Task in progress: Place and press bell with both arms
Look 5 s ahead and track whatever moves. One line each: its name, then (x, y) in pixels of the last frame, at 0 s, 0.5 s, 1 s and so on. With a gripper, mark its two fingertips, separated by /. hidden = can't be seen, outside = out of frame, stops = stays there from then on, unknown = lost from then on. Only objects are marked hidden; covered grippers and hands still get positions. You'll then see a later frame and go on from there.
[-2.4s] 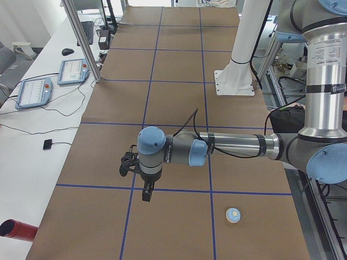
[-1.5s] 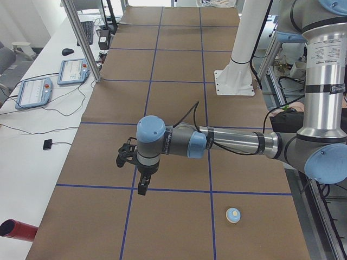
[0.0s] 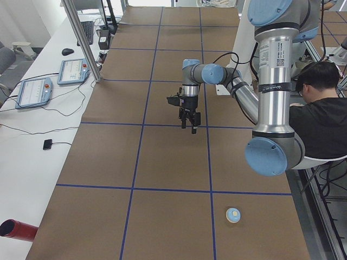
robot's left gripper: (193, 134)/(184, 129) (215, 145)/(200, 143) (227, 168)/(210, 167) (237, 188)/(219, 187) (241, 192)/(222, 192) (242, 199)/(223, 198) (244, 206)/(225, 205) (245, 215)/(226, 214) (245, 219)/(227, 218) (243, 223)/(230, 222) (246, 222)/(232, 221)

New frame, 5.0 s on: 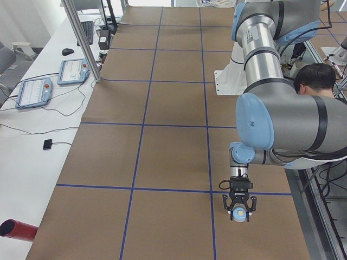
small blue bell: (240, 214) (229, 192) (216, 169) (188, 137) (160, 105) (152, 83) (154, 75) (153, 74) (152, 73) (153, 74) (154, 76)
robot's left gripper: (247, 221)/(232, 220) (246, 200)/(232, 198) (219, 176)/(207, 174) (175, 151)/(167, 147) (151, 112)/(147, 107) (148, 86)/(148, 79) (152, 77)/(154, 70) (150, 75)/(152, 69) (148, 76)/(150, 70) (148, 79)/(150, 73) (149, 80)/(151, 75)

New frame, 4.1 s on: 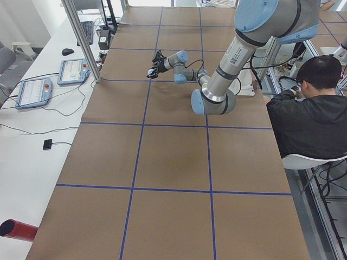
small blue bell: (152, 73) (153, 75) (154, 76) (155, 77) stops
robot's left gripper: (148, 77)/(150, 71) (148, 79)/(150, 73) (149, 80)/(151, 75) (150, 81)/(152, 75) (151, 80)/(154, 74) (150, 76)/(153, 68) (138, 72)/(143, 64) (120, 88)/(126, 81) (112, 116)/(120, 107) (112, 147)/(121, 136) (118, 168)/(129, 154)
robot's right gripper: outside outside outside outside outside outside outside (170, 1)/outside (157, 11)/(156, 7) (149, 27)/(149, 22) (146, 43)/(148, 38)

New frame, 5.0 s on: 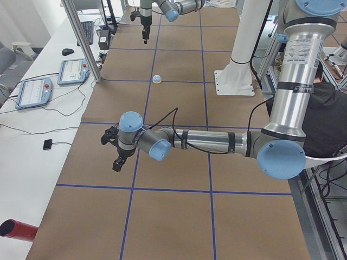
robot's left gripper: (119, 169)/(129, 155) (136, 175)/(147, 160) (148, 172)/(157, 157) (148, 172)/(158, 156) (148, 171)/(157, 156) (148, 171)/(157, 156) (148, 172)/(157, 157) (148, 172)/(157, 157) (147, 173)/(157, 158) stops
robot's right gripper: (146, 43)/(148, 38) (149, 51)/(149, 50) (148, 62)/(148, 62) (151, 69)/(151, 69) (154, 74)/(154, 74) (155, 75)/(155, 75) (156, 76)/(156, 76) (157, 76)/(157, 76) (154, 72)/(154, 72) (150, 56)/(151, 53) (157, 36)/(157, 30)

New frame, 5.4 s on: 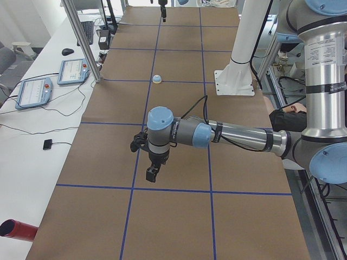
robot's left gripper: (153, 181)/(163, 165) (156, 185)/(164, 167) (156, 184)/(164, 166) (153, 182)/(162, 164) (153, 182)/(162, 164) (153, 183)/(162, 165) (153, 183)/(162, 165) (154, 183)/(162, 165) (155, 185)/(163, 167) stops
robot's right gripper: (165, 22)/(164, 17) (173, 9)/(171, 4) (180, 6)/(179, 2) (181, 4)/(180, 0) (179, 1)/outside (176, 0)/outside stops

